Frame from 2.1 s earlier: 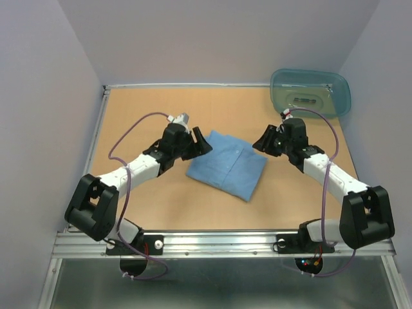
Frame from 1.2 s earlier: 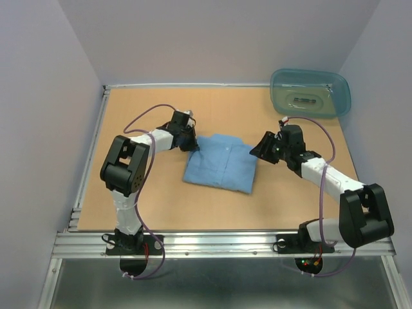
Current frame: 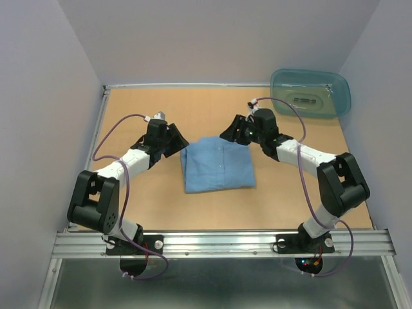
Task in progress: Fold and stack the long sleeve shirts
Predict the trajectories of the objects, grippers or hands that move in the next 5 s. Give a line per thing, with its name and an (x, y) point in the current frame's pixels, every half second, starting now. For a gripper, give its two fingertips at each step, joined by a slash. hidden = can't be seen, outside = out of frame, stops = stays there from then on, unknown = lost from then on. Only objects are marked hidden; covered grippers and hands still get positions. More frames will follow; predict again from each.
robot's left gripper: (179, 149)/(188, 144) (179, 156)/(188, 151) (174, 154)/(178, 152) (176, 154)/(181, 153) (181, 153)/(183, 152) (182, 154)/(185, 153) (184, 154)/(184, 154) (184, 154)/(184, 154) (183, 154)/(183, 154) (171, 153)/(180, 149) (188, 142)/(197, 139)
robot's right gripper: (220, 136)/(228, 138) (204, 140)/(213, 139) (192, 142)/(199, 135) (189, 147)/(195, 140) (189, 150)/(193, 145) (191, 148)/(191, 148) (189, 146)/(189, 146) (184, 147)/(184, 147) (184, 149)/(184, 149) (190, 148)/(198, 140) (220, 127)/(233, 129)

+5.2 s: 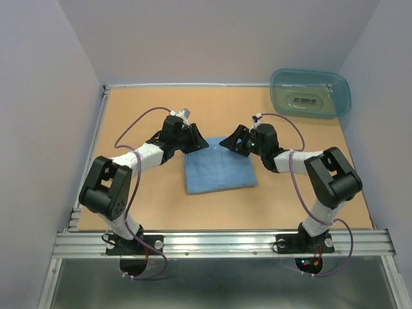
robot's left gripper: (201, 147)/(208, 145) (202, 152)/(209, 149) (204, 165)/(214, 164) (200, 182)/(209, 179) (190, 148)/(199, 144) (191, 145)/(199, 141) (184, 144)/(192, 140) (185, 166)/(193, 161) (183, 156)/(196, 156) (202, 162)/(218, 167) (209, 162)/(225, 168)
robot's right gripper: (221, 142)/(230, 146) (241, 141)/(246, 147) (234, 147)/(238, 150) (243, 176)/(248, 181) (239, 134)/(245, 137) (229, 132)/(234, 138) (237, 127)/(241, 132) (233, 163)/(239, 168) (244, 151)/(254, 155) (240, 151)/(251, 156) (238, 156)/(238, 156)

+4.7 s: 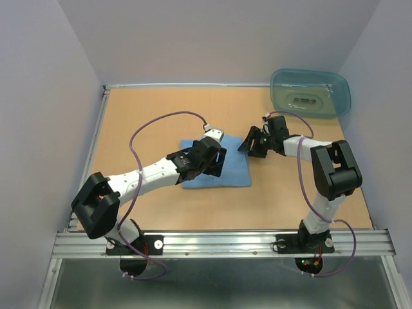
blue button-up shirt: (216, 162) (212, 162) (206, 163) (205, 163) (203, 164) (197, 167) (195, 167) (194, 169) (195, 168) (230, 156) (222, 147)
robot's left gripper: (204, 162)/(220, 167) (214, 162)/(230, 169) (226, 170)/(242, 176) (227, 167)/(243, 170) (221, 168)/(236, 172) (214, 173)/(229, 177) (216, 173)/(225, 175) (218, 176)/(218, 176) (216, 174)/(216, 174) (244, 151)/(244, 151) (222, 121)/(222, 121)
robot's right gripper: (239, 150)/(247, 154) (236, 154)/(236, 154) (229, 152)/(229, 152) (228, 151)/(228, 151) (227, 153)/(227, 153) (221, 156)/(221, 156) (220, 156)/(220, 156) (215, 153)/(225, 160) (252, 131)/(263, 142) (262, 135)/(275, 145) (288, 104)/(305, 112)

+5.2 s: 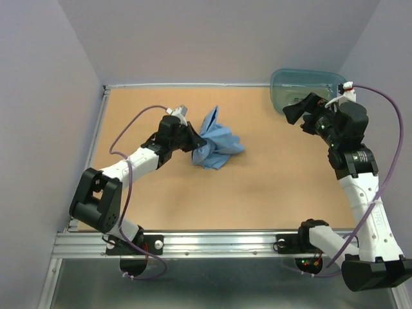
blue button-up shirt: (217, 143) (202, 137) (194, 125) (177, 144) (163, 154) (161, 155) (161, 155) (192, 159) (228, 173) (227, 176) (227, 177)
robot's left gripper: (206, 143)/(206, 143) (188, 138)/(188, 138) (173, 120)/(173, 120) (155, 149)/(155, 149) (132, 171)/(135, 166) (114, 178)/(123, 163) (128, 172)/(137, 162) (181, 154)/(182, 154) (188, 162)/(202, 157) (194, 148)/(207, 146) (199, 153)/(210, 151)
robot's right gripper: (285, 108)/(303, 115) (274, 115)/(291, 121) (264, 123)/(279, 128) (255, 130)/(269, 135) (253, 134)/(267, 137) (234, 150)/(249, 149) (221, 160)/(237, 158) (227, 158)/(245, 157) (262, 142)/(277, 148) (260, 172)/(273, 181) (258, 176)/(264, 181)

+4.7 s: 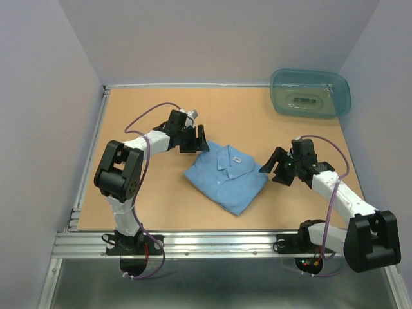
robot's left gripper: (197, 151)/(209, 150) (200, 152)/(210, 151) (205, 152)/(206, 152) (195, 151)/(203, 149) (193, 136)/(205, 134) (190, 176)/(196, 172) (181, 175)/(187, 170) (202, 144)/(211, 141) (194, 153)/(202, 148) (192, 149)/(204, 146) (185, 180)/(193, 178)
robot's right gripper: (259, 171)/(271, 179) (260, 177)/(260, 177) (256, 160)/(256, 160) (254, 163)/(259, 164) (253, 145)/(264, 147) (244, 161)/(251, 166) (248, 155)/(255, 160) (234, 160)/(240, 162) (234, 187)/(240, 190) (240, 155)/(249, 156) (245, 154)/(256, 156)

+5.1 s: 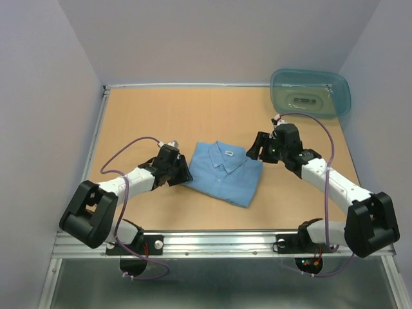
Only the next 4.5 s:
blue button-up shirt: (225, 173) (220, 174) (219, 171) (215, 164) (186, 136) (147, 105) (129, 104) stops
robot's left gripper: (183, 180)/(191, 178) (174, 182)/(187, 170) (205, 202)/(215, 188) (211, 189)/(211, 189) (179, 147)/(179, 147) (140, 119)/(140, 119) (125, 121)/(125, 119) (120, 134)/(124, 117) (77, 145)/(97, 130) (73, 198)/(97, 181)
robot's right gripper: (246, 154)/(258, 156) (250, 147)/(264, 147) (249, 152)/(264, 152) (245, 154)/(261, 153) (249, 148)/(266, 145) (254, 139)/(273, 137) (255, 136)/(275, 136) (271, 133)/(294, 133) (321, 140)/(348, 142) (342, 155)/(370, 158)

